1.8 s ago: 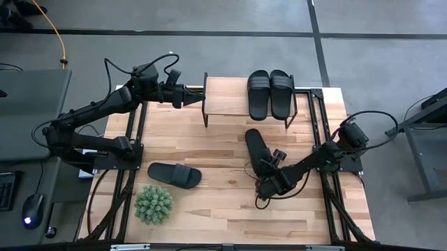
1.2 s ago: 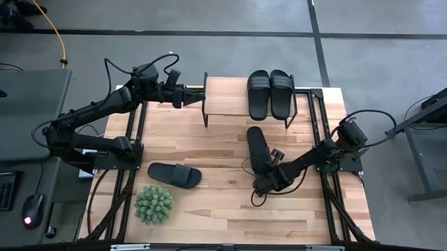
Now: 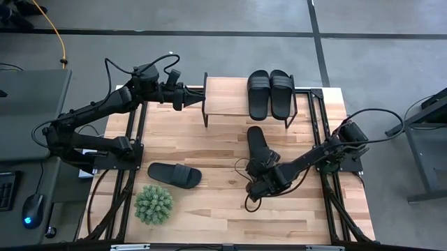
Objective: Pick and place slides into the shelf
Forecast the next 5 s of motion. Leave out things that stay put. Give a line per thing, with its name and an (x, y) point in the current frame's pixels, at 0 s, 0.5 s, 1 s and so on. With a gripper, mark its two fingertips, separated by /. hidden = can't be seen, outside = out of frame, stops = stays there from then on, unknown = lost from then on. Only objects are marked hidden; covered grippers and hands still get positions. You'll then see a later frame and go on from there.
robot's left gripper: (204, 96)/(205, 98) (204, 100)/(204, 102) (204, 103)/(203, 106) (204, 104)/(203, 107) (203, 107)/(202, 109) (203, 107)/(202, 109) (203, 107)/(202, 109) (203, 105)/(203, 108) (203, 106)/(202, 110) (201, 110)/(201, 114) (200, 111)/(200, 116)
robot's right gripper: (254, 167)/(254, 167) (253, 169)/(257, 163) (260, 167)/(266, 160) (263, 163)/(269, 156) (260, 158)/(266, 151) (260, 154)/(263, 152) (259, 157)/(259, 156) (254, 159)/(254, 159) (250, 163)/(252, 160) (250, 162)/(255, 152) (248, 156)/(254, 147)

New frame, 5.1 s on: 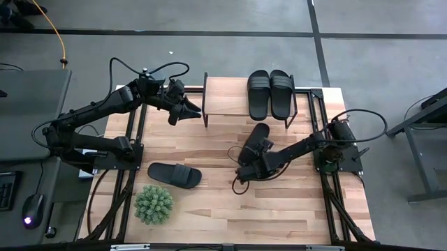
black slide sandal: (254, 146) (254, 146) (254, 146) (254, 146) (251, 146) (240, 150) (240, 159) (242, 158) (242, 137) (242, 115) (240, 95)
robot's left gripper: (200, 111)/(200, 116) (200, 111)/(200, 116) (200, 111)/(200, 116) (200, 111)/(200, 116) (199, 111)/(200, 116) (199, 111)/(200, 116) (201, 109)/(201, 113) (203, 105)/(203, 108) (203, 104)/(203, 107) (194, 78)/(194, 80) (192, 78)/(192, 80)
robot's right gripper: (248, 155)/(253, 147) (248, 156)/(253, 147) (249, 154)/(253, 148) (250, 154)/(251, 152) (248, 154)/(248, 154) (241, 153)/(241, 153) (237, 159)/(237, 159) (241, 153)/(241, 153) (246, 134)/(246, 134) (242, 110)/(242, 110) (240, 90)/(240, 90)

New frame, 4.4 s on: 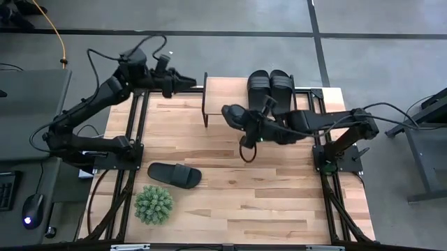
black slide sandal: (242, 119) (240, 98) (242, 85) (241, 87) (239, 89) (237, 93) (237, 96) (237, 96) (236, 96) (230, 96) (225, 95)
robot's right gripper: (243, 116)/(243, 116) (240, 93)/(240, 93) (243, 78)/(243, 78) (245, 74)/(245, 74) (237, 80)/(237, 80) (235, 84)/(235, 84) (237, 95)/(237, 95) (239, 97)/(239, 97) (234, 95)/(234, 95) (228, 98)/(228, 98) (222, 99)/(222, 99)

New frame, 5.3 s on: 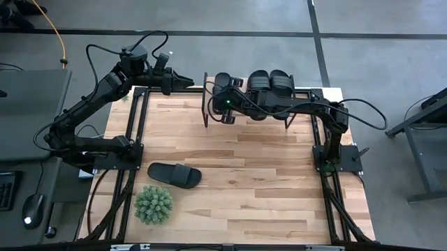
robot's right gripper: (221, 98)/(221, 98) (218, 97)/(218, 97) (214, 101)/(215, 99) (213, 102)/(214, 94) (213, 102)/(215, 94) (214, 102)/(216, 94) (217, 107)/(218, 99) (218, 101)/(220, 94) (221, 99)/(222, 99) (226, 101)/(227, 101) (238, 102)/(238, 102)

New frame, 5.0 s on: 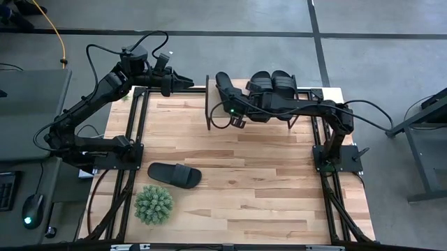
black slide sandal: (228, 96) (232, 98) (237, 100) (234, 100) (233, 100) (233, 100) (233, 100) (234, 100) (239, 98) (241, 97) (242, 96)
robot's right gripper: (238, 102)/(238, 102) (243, 103)/(243, 103) (250, 106)/(250, 106) (242, 105)/(245, 101) (238, 112)/(242, 105) (231, 105)/(234, 97) (222, 105)/(224, 98) (218, 108)/(220, 101) (225, 103)/(228, 96) (226, 91)/(229, 84) (218, 95)/(222, 88)

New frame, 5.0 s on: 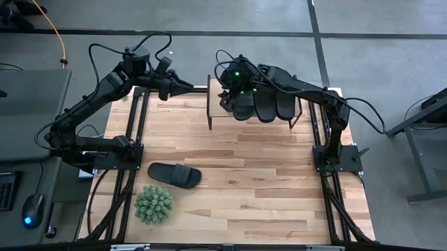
robot's left gripper: (193, 87)/(193, 90) (181, 115)/(181, 117) (170, 126)/(170, 129) (176, 134)/(177, 135) (168, 148)/(171, 148) (167, 151)/(170, 150) (175, 156)/(177, 157) (177, 167)/(179, 167) (174, 174)/(176, 175) (170, 176)/(172, 178) (174, 171)/(177, 172)
robot's right gripper: (218, 95)/(222, 88) (216, 100)/(219, 94) (211, 95)/(216, 88) (213, 101)/(216, 95) (214, 103)/(217, 96) (215, 101)/(217, 94) (214, 103)/(217, 96) (214, 105)/(217, 99) stops

